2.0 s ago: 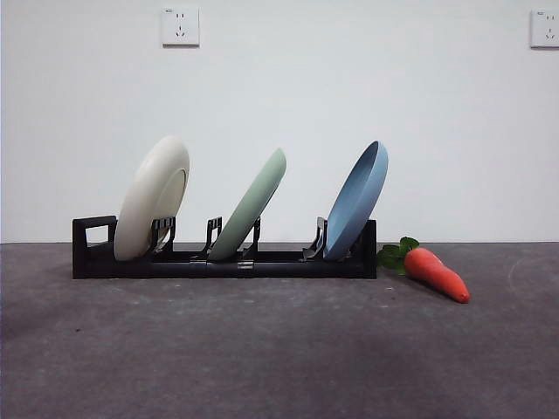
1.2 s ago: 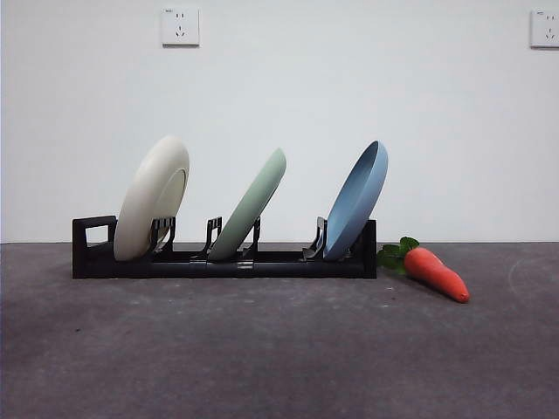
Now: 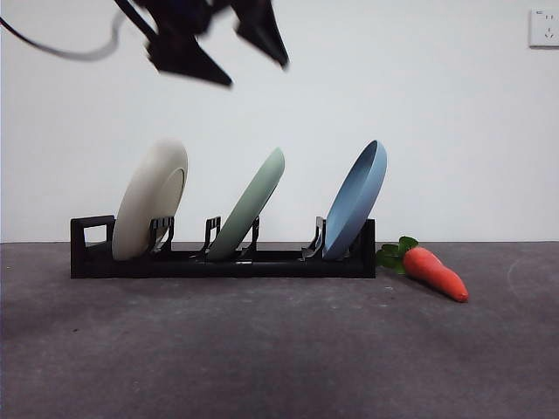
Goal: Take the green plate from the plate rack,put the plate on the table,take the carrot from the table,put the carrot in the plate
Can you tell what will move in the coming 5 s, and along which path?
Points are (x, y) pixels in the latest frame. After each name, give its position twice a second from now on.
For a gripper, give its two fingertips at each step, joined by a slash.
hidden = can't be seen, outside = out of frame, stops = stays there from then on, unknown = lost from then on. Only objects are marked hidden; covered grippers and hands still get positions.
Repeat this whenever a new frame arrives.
green plate: (248, 205) (248, 205) (249, 203) (250, 177) (249, 130) (247, 108) (257, 221) (272, 292) (275, 301) stops
left gripper: (231, 86)/(286, 67) (248, 165)/(300, 166) (272, 177)/(289, 172) (279, 155)/(283, 149) (279, 107)/(285, 101) (287, 88)/(295, 80) (294, 226)/(306, 213) (315, 322)/(328, 304) (303, 176)/(336, 172) (266, 10)/(313, 0) outside
right gripper: outside outside outside outside outside outside outside outside (486, 40)/(557, 77) (438, 140)/(510, 167) (411, 233)/(468, 240)

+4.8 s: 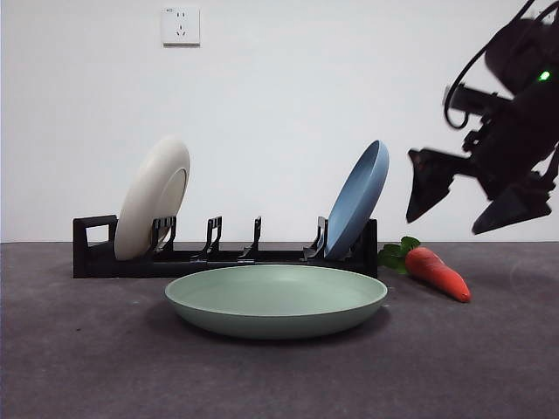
orange carrot with green leaves: (426, 269) (429, 269) (434, 246) (402, 182) (310, 197) (256, 283) stops
right gripper: (408, 222)/(473, 232) (415, 253)/(459, 252) (424, 250)/(454, 243) (393, 188)/(424, 180) (300, 204)/(335, 196) (246, 267)/(295, 266) (311, 148)/(390, 183) (425, 31)/(511, 99) outside outside outside

